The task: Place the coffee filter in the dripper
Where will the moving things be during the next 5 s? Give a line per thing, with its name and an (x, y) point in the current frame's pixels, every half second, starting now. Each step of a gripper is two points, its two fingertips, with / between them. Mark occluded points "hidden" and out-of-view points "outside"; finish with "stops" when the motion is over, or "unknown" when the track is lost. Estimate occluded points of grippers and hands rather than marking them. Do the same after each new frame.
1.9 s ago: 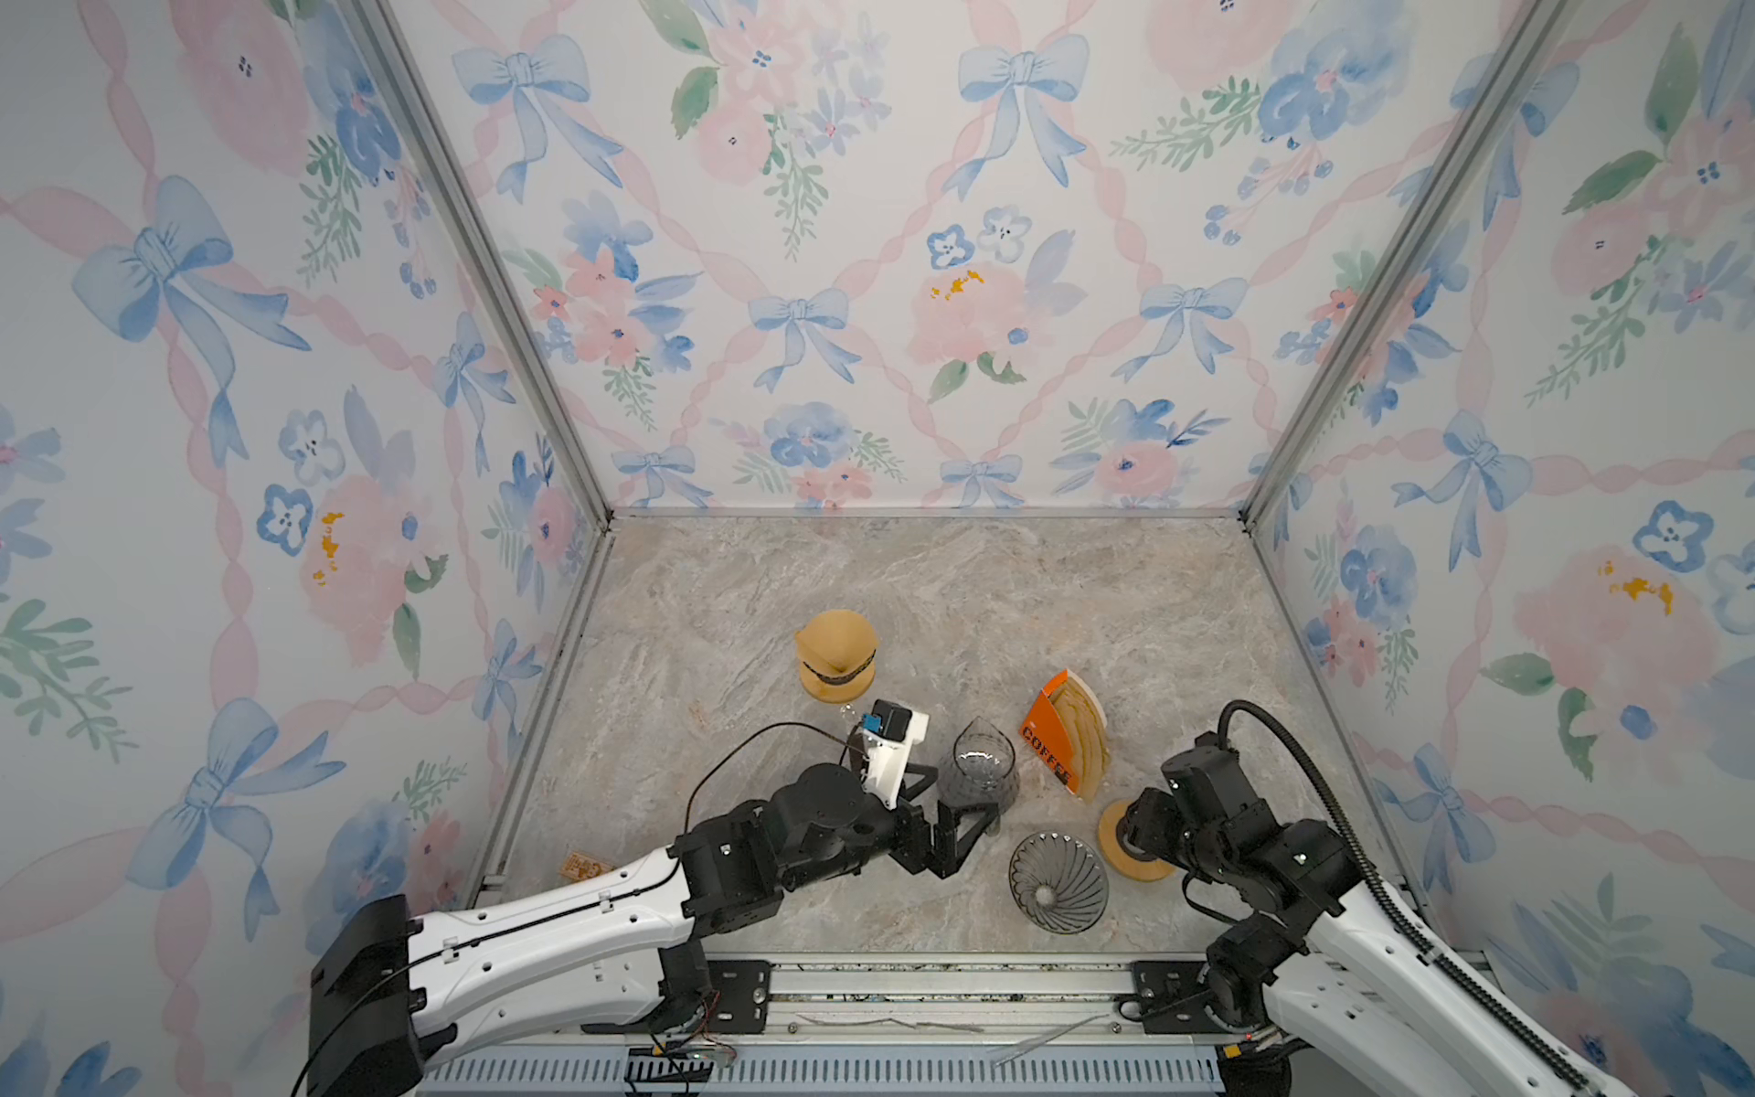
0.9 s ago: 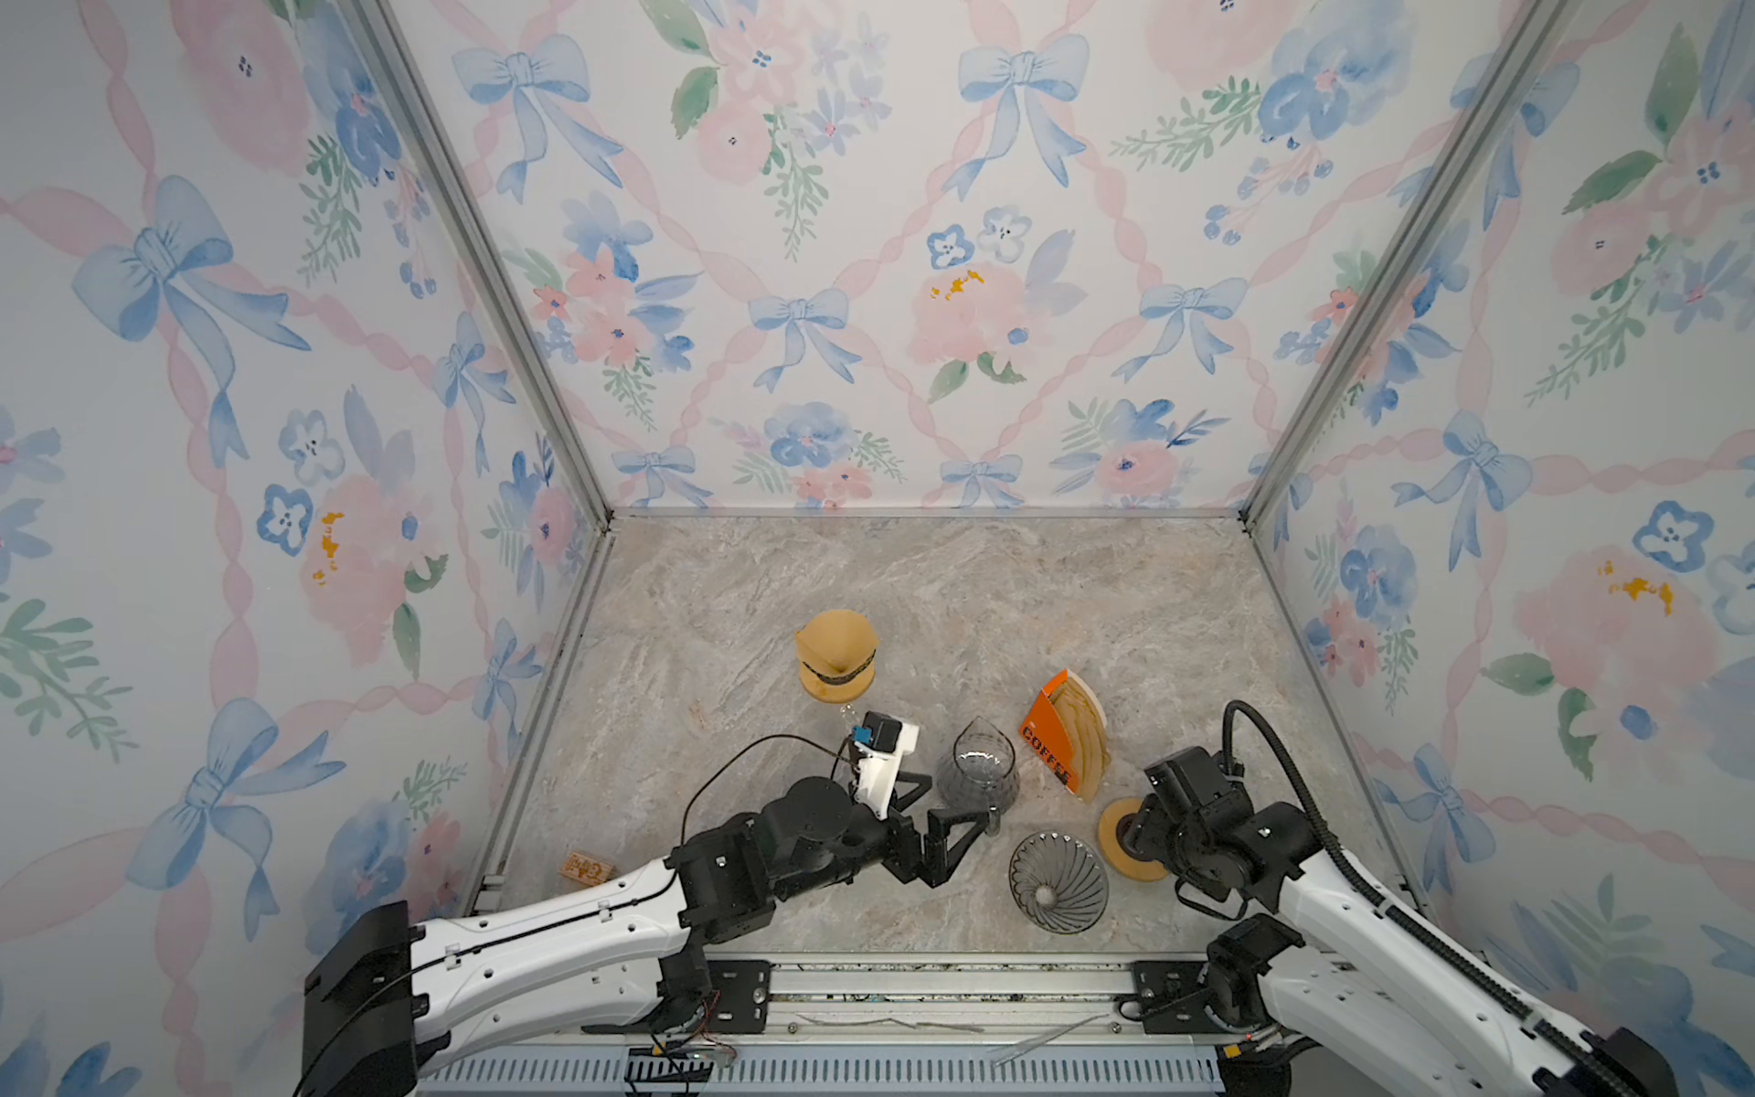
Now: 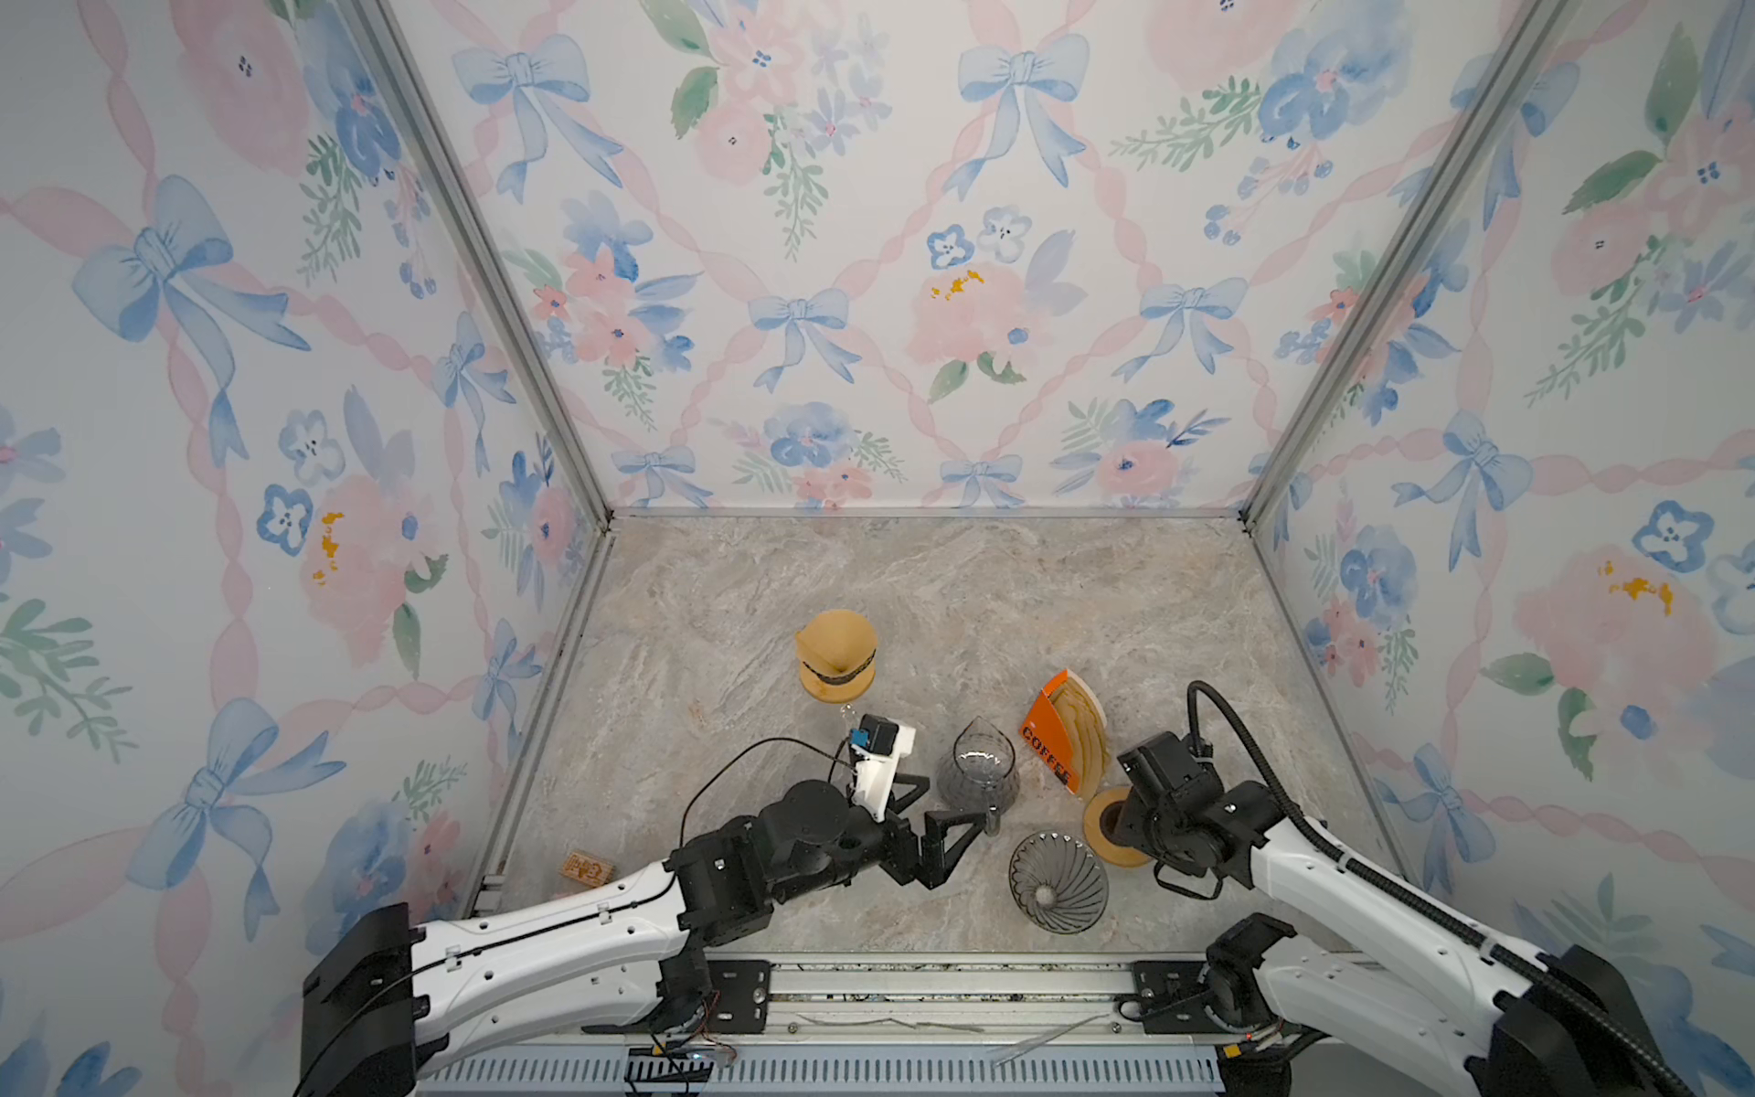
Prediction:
wooden ring holder: (1122, 828) (1124, 806) (1152, 802) (1157, 773) (1110, 744) (1048, 736) (1008, 738) (994, 743) stops
robot's left gripper: (930, 783)/(984, 819) (930, 784)/(983, 819) (931, 784)/(985, 819) (930, 786)/(983, 819) (921, 779)/(979, 806) (905, 758)/(969, 772) (915, 750)/(978, 758) (928, 750)/(989, 752) (940, 745)/(1002, 745) stops
robot's right gripper: (1125, 820)/(1160, 837) (1143, 801)/(1163, 809) (1162, 789)/(1172, 792) (1161, 762)/(1171, 764) (1129, 735)/(1137, 735) (1064, 727)/(1070, 728) (1028, 730)/(1032, 732) (1021, 730)/(1023, 734) (1011, 728)/(1014, 732) (1013, 733)/(1015, 737) (1019, 740)/(1024, 746)

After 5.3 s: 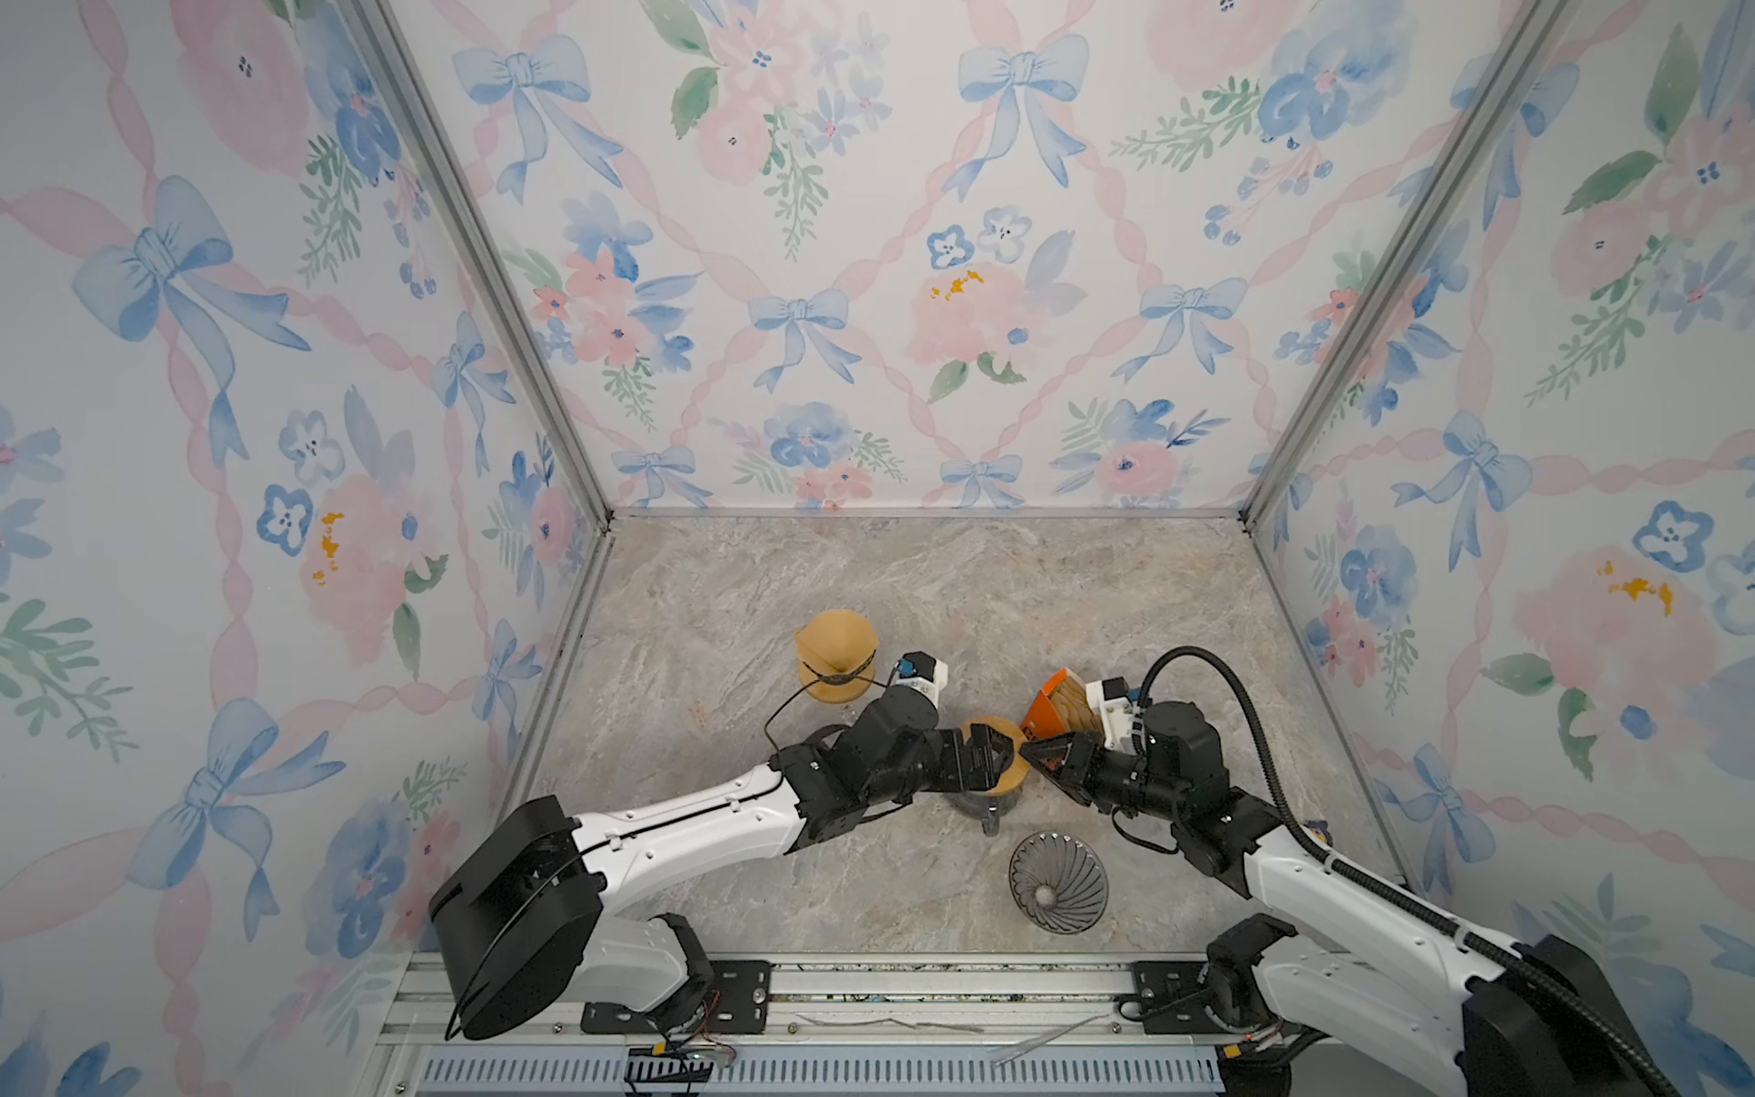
robot's left gripper: (948, 747)/(1011, 746) (947, 752)/(1010, 751) (942, 755)/(1006, 754) (943, 753)/(1007, 753) (943, 752)/(1007, 753) (943, 752)/(1007, 753) (940, 752)/(1004, 754) (935, 786)/(999, 800) (942, 799)/(1001, 820) (931, 803)/(989, 820) (920, 798)/(979, 808)
robot's right gripper: (1022, 749)/(1029, 756) (1030, 748)/(1041, 756) (1032, 755)/(1041, 760) (1029, 756)/(1035, 760) (1028, 756)/(1033, 759) (1029, 756)/(1032, 758) (1028, 750)/(1035, 754) (1052, 768)/(1063, 770) (1090, 803)/(1111, 806) (1080, 837)/(1107, 839) (1070, 856)/(1093, 856)

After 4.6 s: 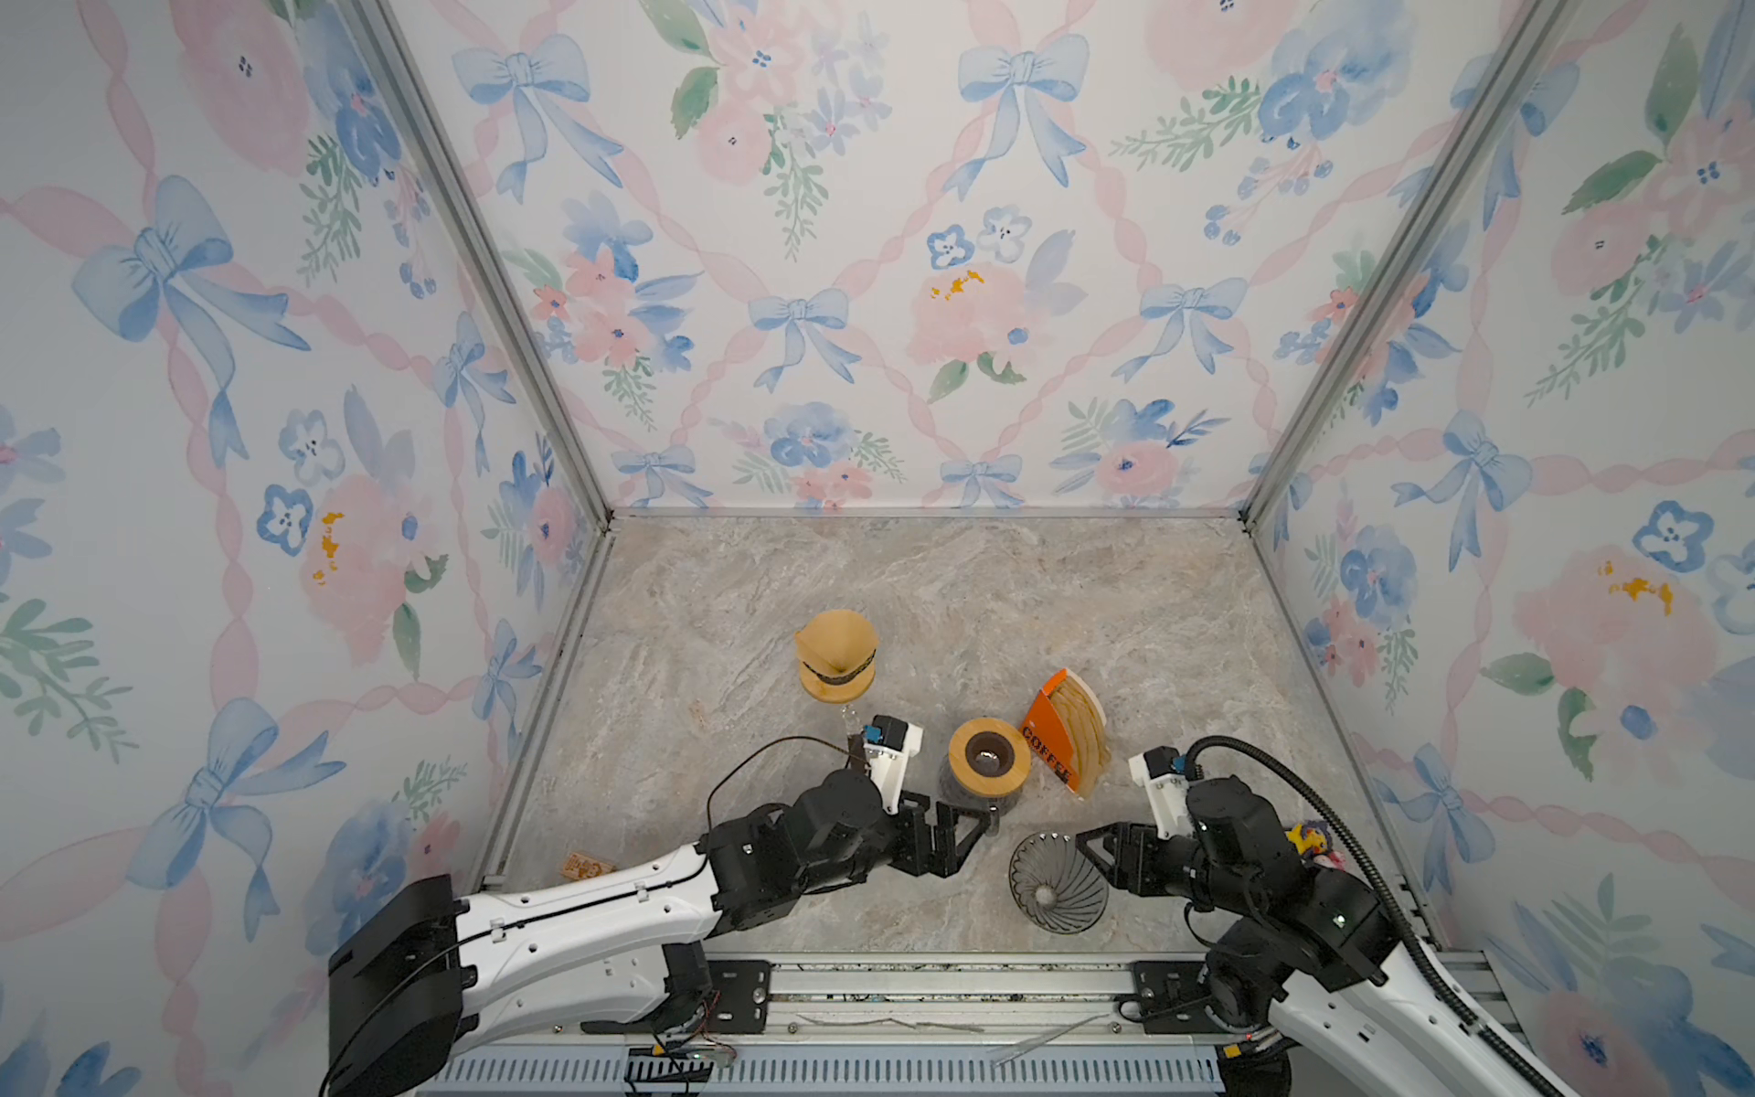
ribbed glass dripper: (1058, 880) (1058, 880) (1058, 880) (1057, 879) (1056, 870) (1058, 856) (1052, 823) (1029, 770) (1009, 737) (993, 719) (995, 726)
robot's left gripper: (931, 802)/(988, 819) (918, 796)/(976, 804) (917, 796)/(975, 802) (925, 805)/(983, 818) (928, 804)/(986, 816) (929, 796)/(986, 810) (935, 783)/(992, 799) (937, 776)/(992, 795) stops
robot's right gripper: (1076, 843)/(1103, 844) (1070, 856)/(1091, 855) (1067, 862)/(1084, 860) (1071, 859)/(1082, 857) (1076, 855)/(1082, 854) (1087, 846)/(1090, 846) (1093, 819)/(1096, 819) (1079, 760)/(1082, 761) (1042, 713)/(1045, 714) stops

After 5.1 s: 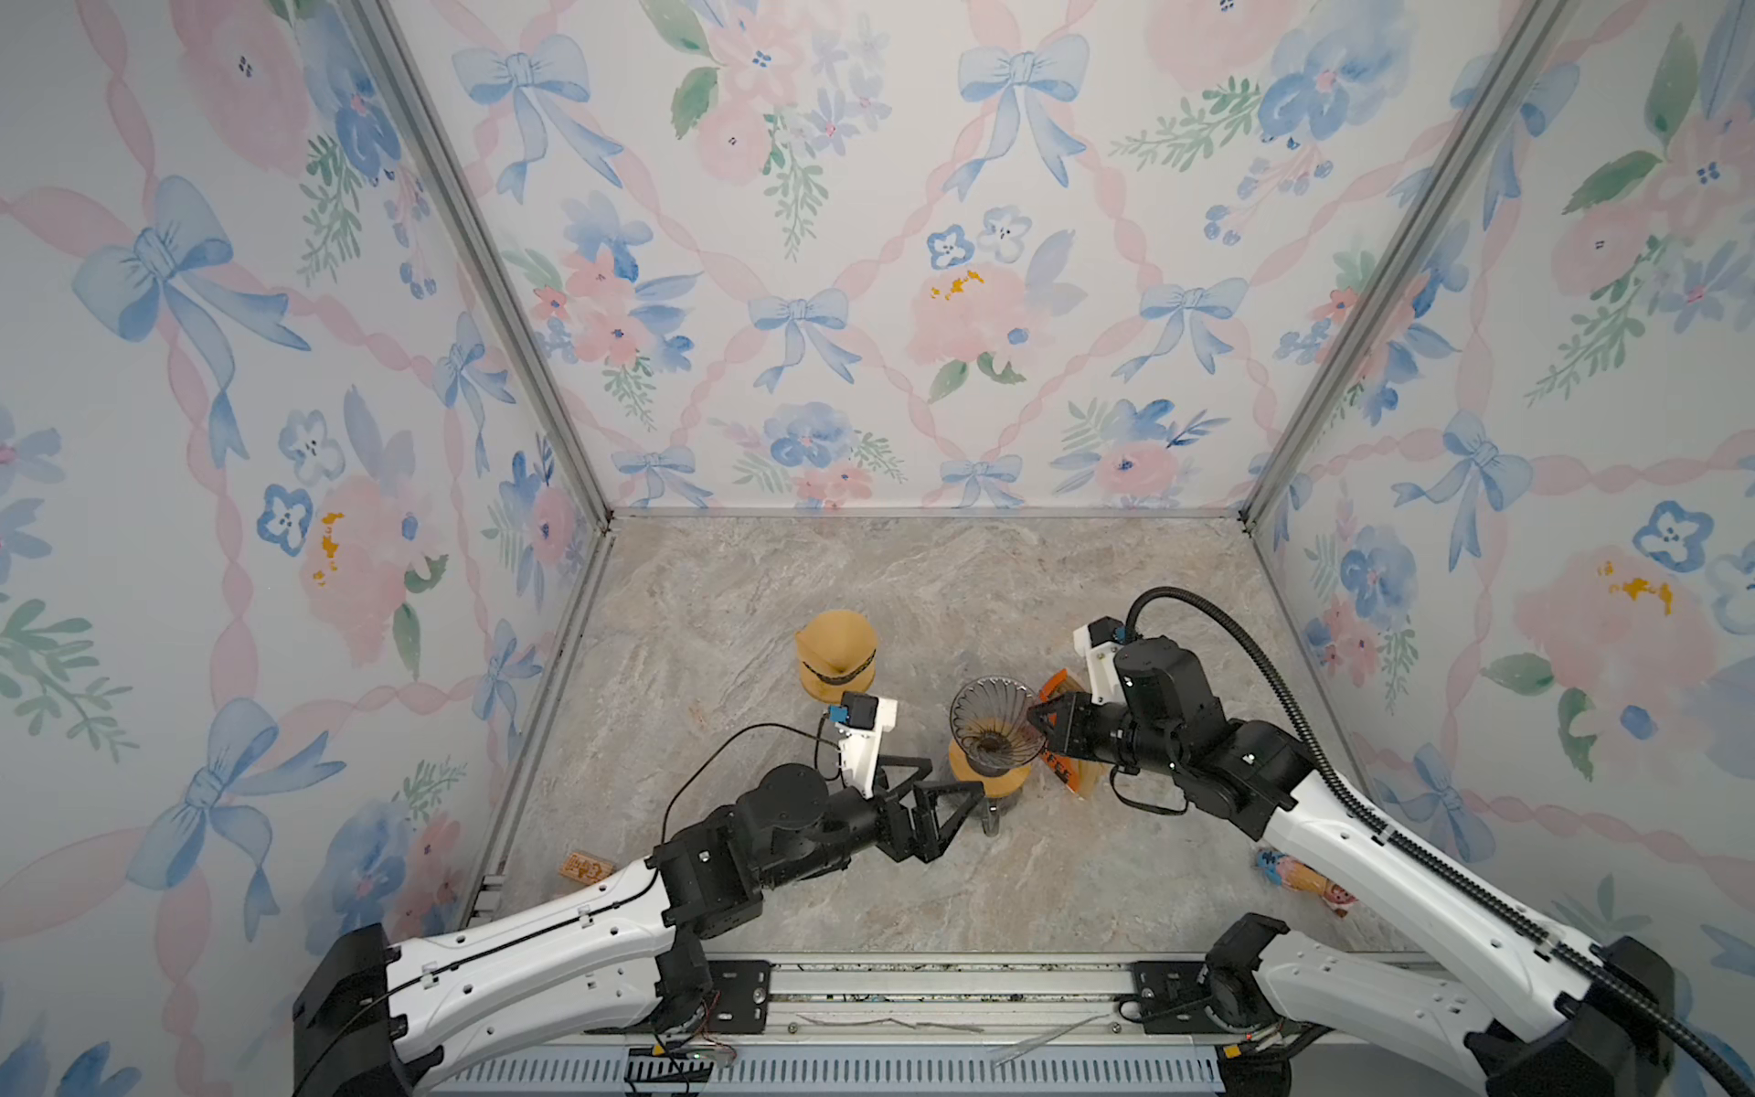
robot's right gripper: (1031, 713)/(1033, 714) (1031, 726)/(1034, 726) (1029, 723)/(1032, 724) (1028, 726)/(1031, 727) (1027, 725)/(1030, 726) (1025, 725)/(1032, 727) (1027, 727)/(1033, 729) (1026, 726)/(1035, 729) (1024, 718)/(1046, 723) (1074, 725)/(1097, 727) (1087, 720)/(1100, 723)

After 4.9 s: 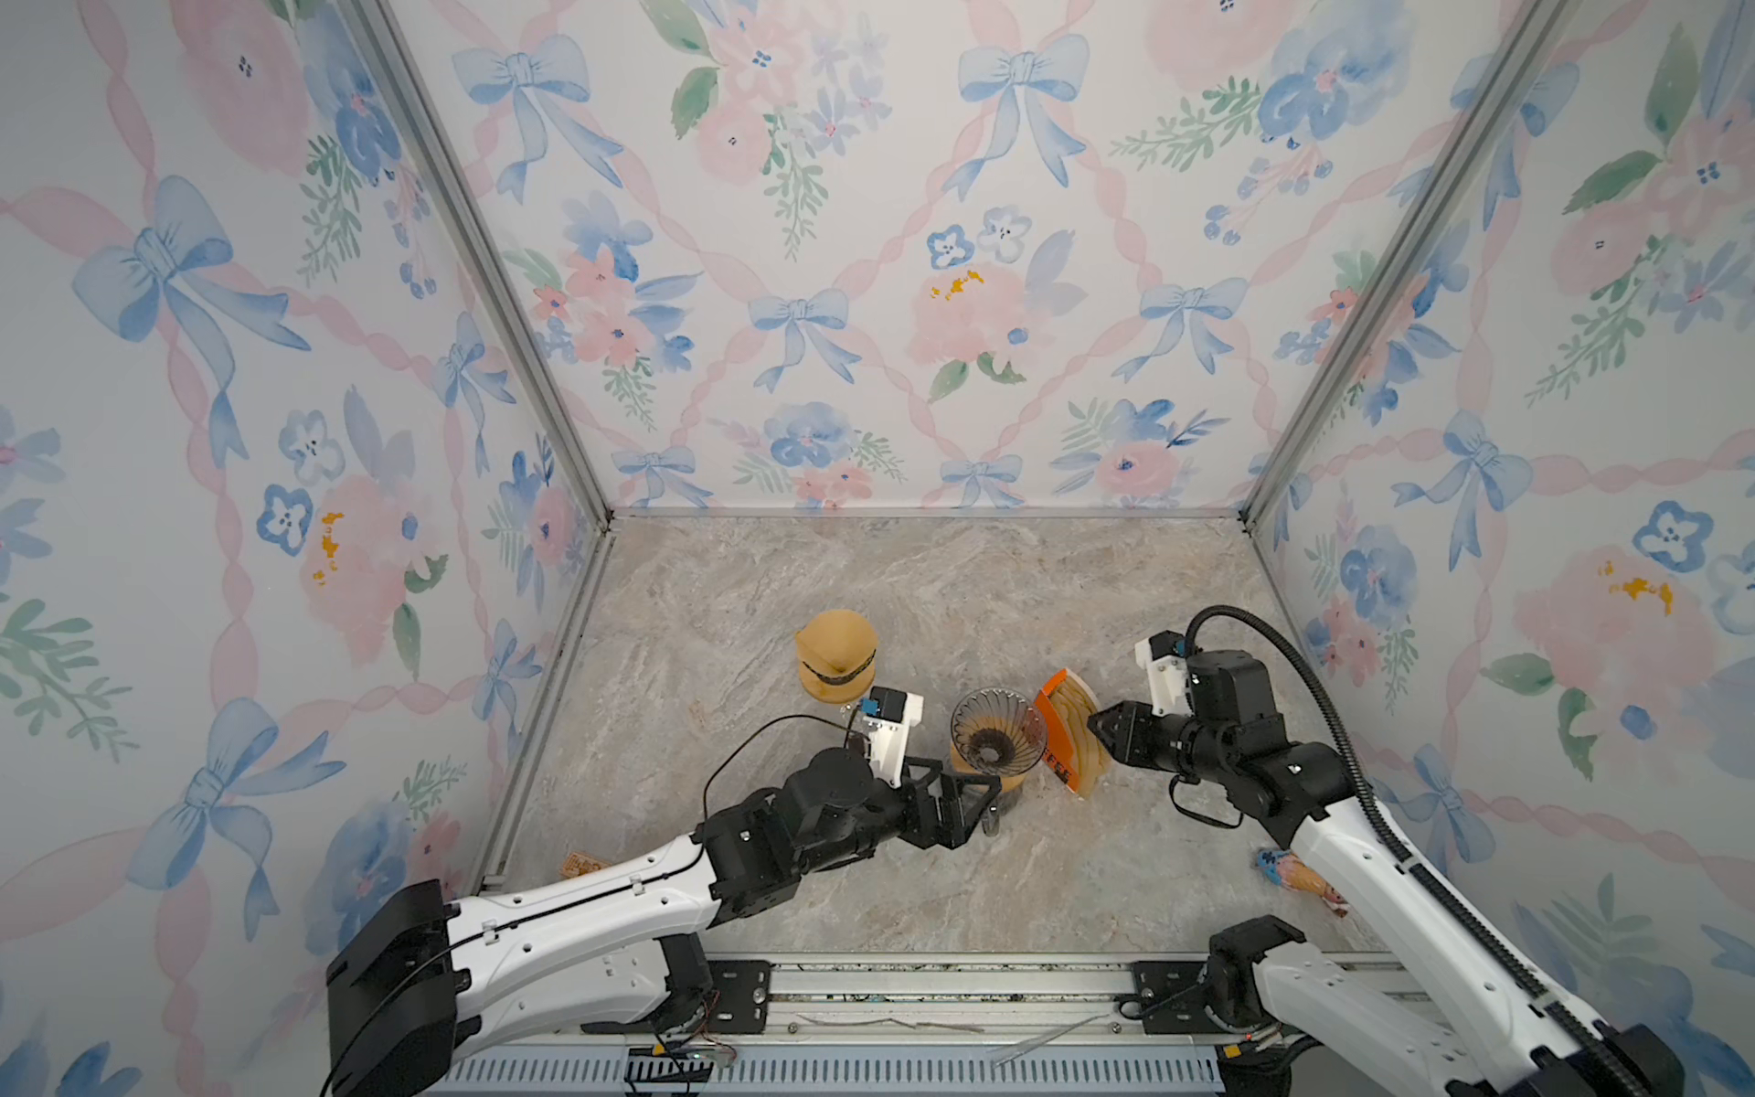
robot's right gripper: (1089, 721)/(1104, 724) (1076, 711)/(1087, 714) (1063, 710)/(1075, 713) (1061, 713)/(1066, 714) (1072, 714)/(1077, 715) (1067, 720)/(1076, 721) (1063, 716)/(1072, 717) (1062, 700)/(1072, 701) (1052, 711)/(1062, 711) stops

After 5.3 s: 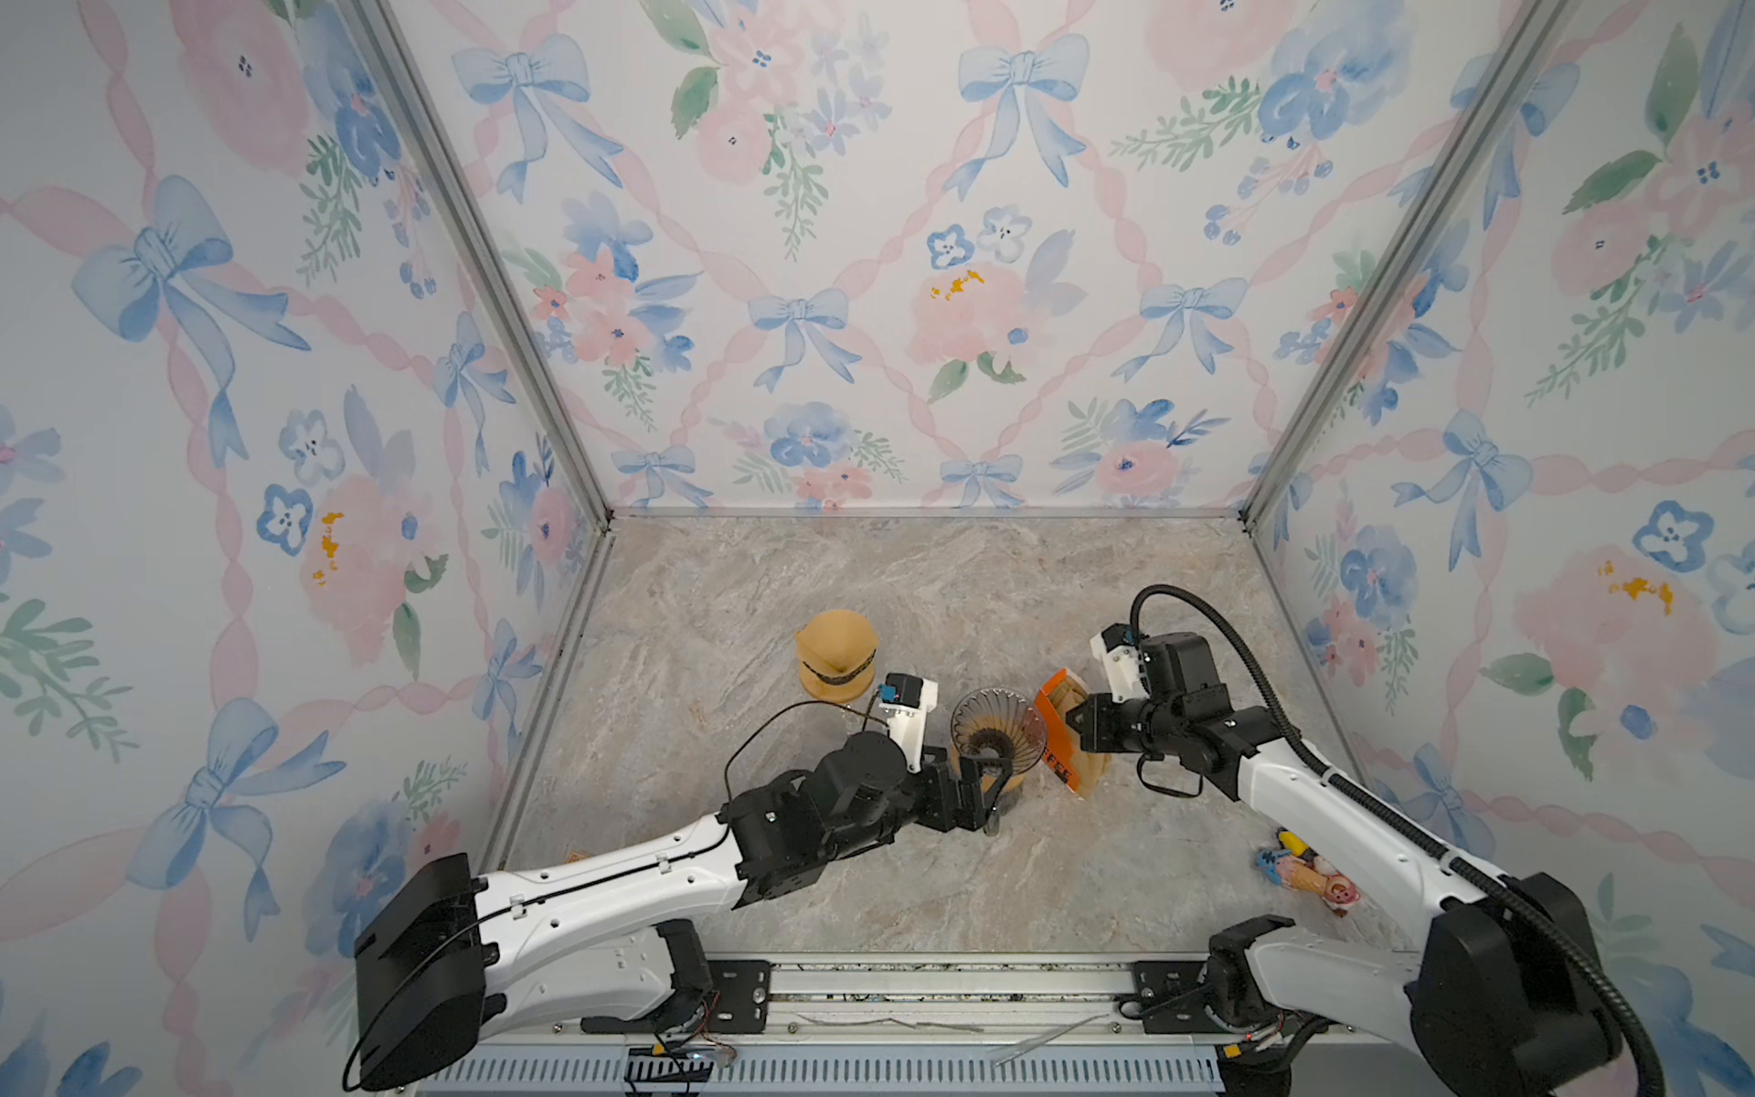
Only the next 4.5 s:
brown paper coffee filter: (1086, 730) (1091, 723) (1097, 716) (1072, 697) (1015, 699) (1001, 711) (994, 722) stops
robot's left gripper: (948, 754)/(1010, 767) (948, 754)/(1011, 768) (939, 747)/(998, 762) (919, 745)/(978, 762) (909, 745)/(969, 761) (906, 746)/(965, 762) (905, 747)/(964, 764) (913, 738)/(979, 753) (920, 727)/(993, 733) (903, 718)/(972, 713)
robot's right gripper: (1066, 719)/(1067, 719) (1079, 722)/(1081, 722) (1100, 691)/(1102, 690) (1062, 674)/(1064, 673) (1002, 695)/(1003, 693) (982, 708)/(996, 698) (987, 709)/(1018, 691) (1037, 722)/(1105, 697) (1086, 688)/(1161, 690) (1081, 680)/(1157, 685)

